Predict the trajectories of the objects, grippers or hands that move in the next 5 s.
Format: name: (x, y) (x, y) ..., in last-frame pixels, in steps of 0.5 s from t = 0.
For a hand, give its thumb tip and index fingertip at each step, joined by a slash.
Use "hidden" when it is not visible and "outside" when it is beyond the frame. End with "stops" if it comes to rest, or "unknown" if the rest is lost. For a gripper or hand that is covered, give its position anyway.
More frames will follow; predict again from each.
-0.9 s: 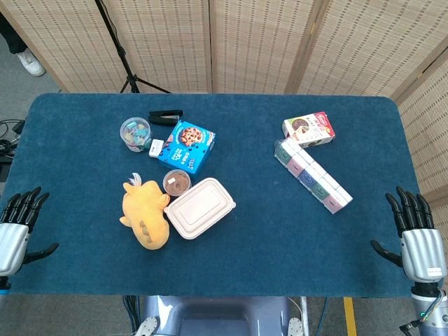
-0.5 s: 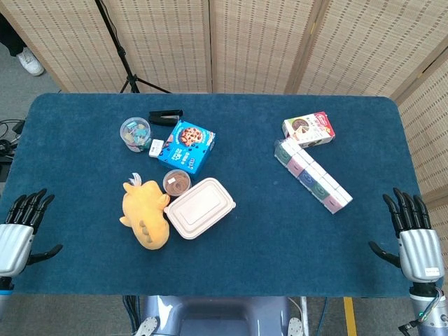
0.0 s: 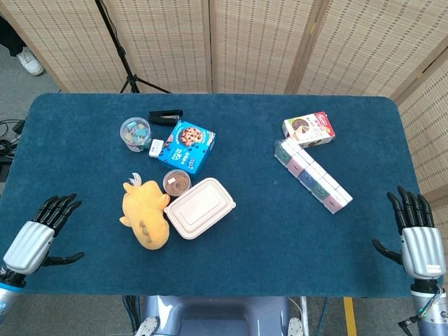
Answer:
left robot hand: (85, 253)/(81, 202) (112, 254)/(119, 200) (140, 242)/(152, 195) (150, 235)/(159, 191) (161, 249)/(175, 206) (169, 269)/(189, 224) (166, 254)/(182, 211) (161, 229)/(171, 187) (167, 237)/(178, 194) (175, 267)/(196, 223) (174, 272)/(198, 228)
right robot hand: (372, 240)/(388, 192) (369, 239)/(381, 191) (370, 235)/(382, 188) (370, 235)/(382, 188) (369, 236)/(380, 189) (367, 237)/(378, 190) stops

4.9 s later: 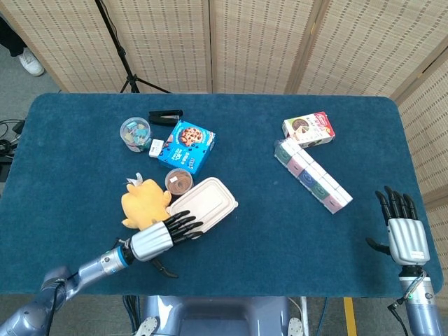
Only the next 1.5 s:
left robot hand: (178, 276)/(203, 233) (157, 255)/(176, 206) (105, 246)/(111, 195) (64, 238)/(59, 187)

